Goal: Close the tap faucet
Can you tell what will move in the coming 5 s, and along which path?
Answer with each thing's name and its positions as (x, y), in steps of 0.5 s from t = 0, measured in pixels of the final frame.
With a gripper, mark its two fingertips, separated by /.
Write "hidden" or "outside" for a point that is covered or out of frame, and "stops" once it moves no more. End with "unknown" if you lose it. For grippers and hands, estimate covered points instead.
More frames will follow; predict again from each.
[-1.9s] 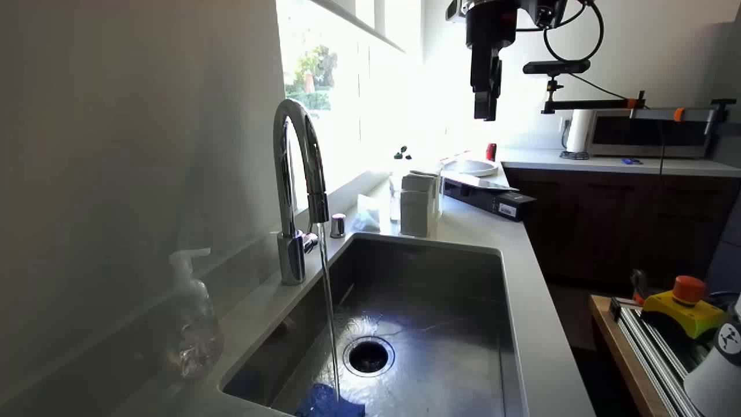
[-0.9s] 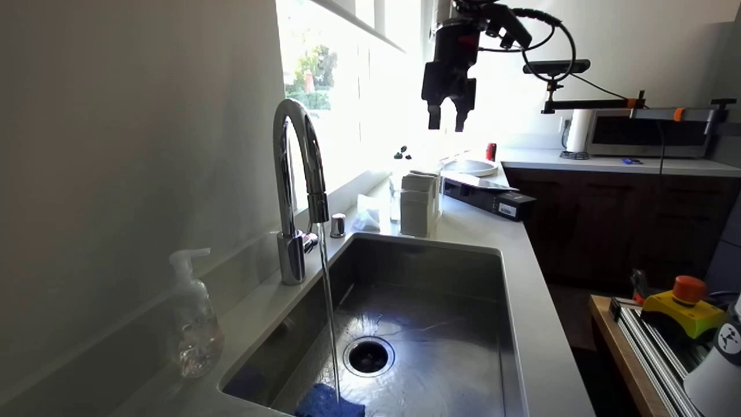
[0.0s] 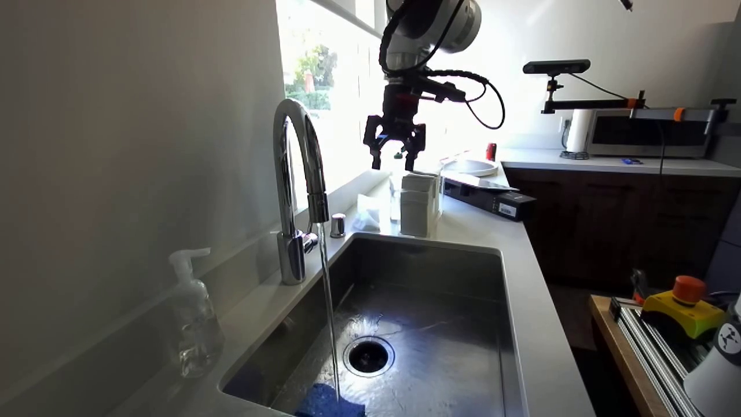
gripper: (408, 171)/(379, 170) (404, 173)/(374, 172) (370, 188)/(341, 185) (363, 191)/(334, 187) (353, 189)/(326, 188) (335, 197)/(314, 200) (331, 200)/(310, 204) (323, 201)/(304, 206) (316, 206)/(299, 212) (310, 212)/(297, 216) (308, 212)/(296, 217)

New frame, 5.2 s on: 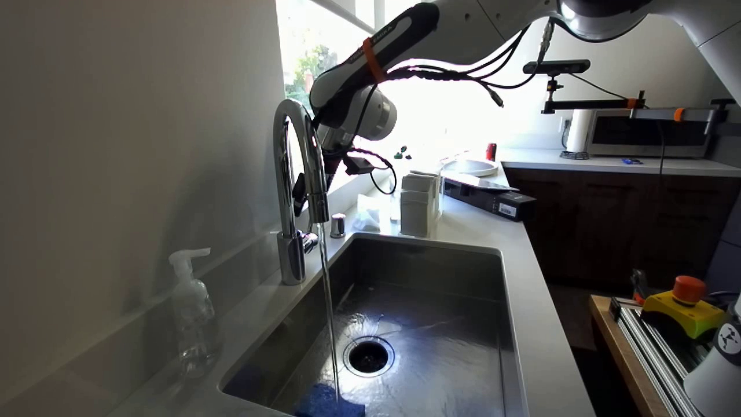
gripper: (311, 210)/(297, 215) (316, 211)/(303, 218) (313, 215)/(306, 219) (310, 215)/(307, 216) (309, 214)/(307, 215) (310, 215)/(308, 216) (311, 214)/(307, 217) (318, 210)/(311, 214) (323, 213)/(317, 216) (339, 214)/(338, 220) (356, 228)/(357, 237)

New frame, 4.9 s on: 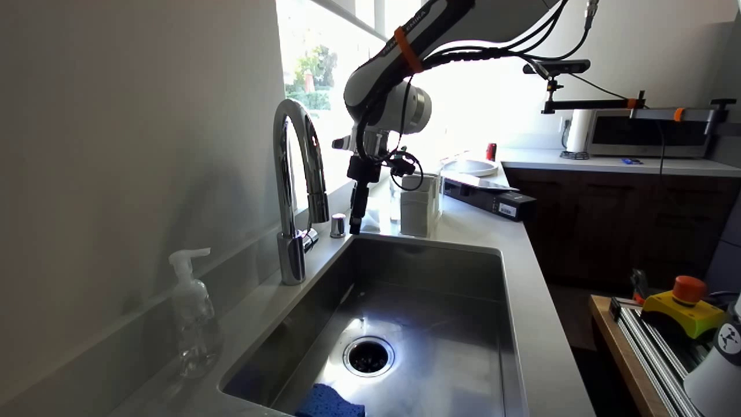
gripper: (354, 225)/(355, 234) (360, 235)/(362, 244) (366, 250)/(363, 261) (383, 273)/(382, 287) (389, 298)/(385, 315) (387, 308)/(382, 326) (384, 316)/(381, 337) (380, 339)/(377, 364) (373, 356)/(365, 387) (364, 365)/(353, 398) (348, 369)/(334, 404)

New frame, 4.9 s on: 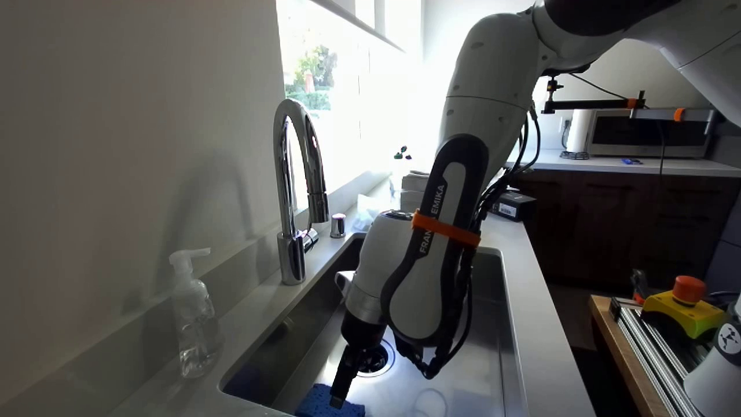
gripper: (350, 369)/(337, 404) (338, 371)/(323, 407) (330, 378)/(315, 416) (327, 387)/outside (318, 393)/(313, 406) (318, 387)/(318, 388) (324, 369)/(317, 383) (331, 370)/(316, 402) (332, 377)/(318, 412) (333, 370)/(319, 405) (329, 378)/(316, 413)

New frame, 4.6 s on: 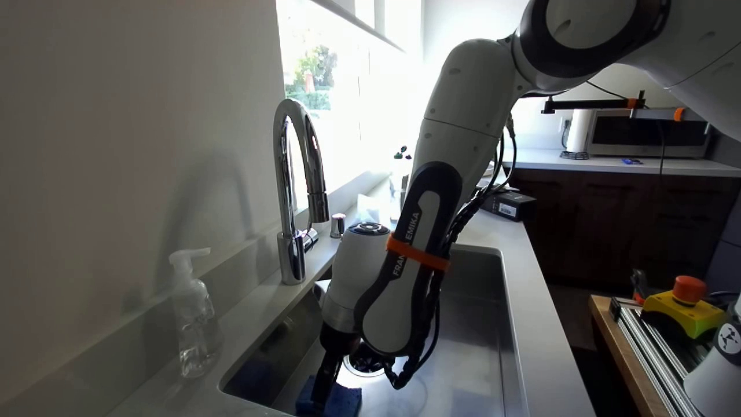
blue sponge: (328, 400) (325, 400) (323, 401) (323, 397) (334, 371) (345, 345) (355, 324) (358, 320) (360, 325) (355, 338) (354, 339)
gripper: (333, 371)/(319, 406) (328, 380)/(315, 414) (314, 391)/(307, 408) (310, 396)/(307, 402) (318, 374)/(315, 380) (333, 340)/(331, 345) (345, 320)/(342, 325) (347, 316)/(344, 321) (354, 312)/(346, 327) (360, 307)/(346, 330) (369, 303)/(352, 325)

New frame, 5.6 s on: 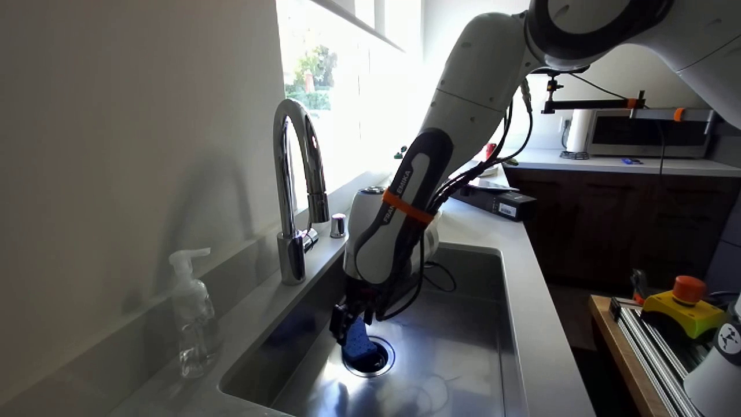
blue sponge: (354, 339) (354, 339) (354, 339) (354, 341) (351, 338) (347, 330) (350, 323) (356, 317) stops
gripper: (366, 322)/(342, 342) (366, 321)/(341, 338) (365, 325)/(338, 341) (360, 329)/(337, 342) (348, 328)/(340, 333) (341, 323)/(336, 326) (346, 314)/(342, 317) (352, 308)/(348, 311) (352, 307)/(348, 310) (353, 306)/(348, 310) (360, 298)/(342, 313)

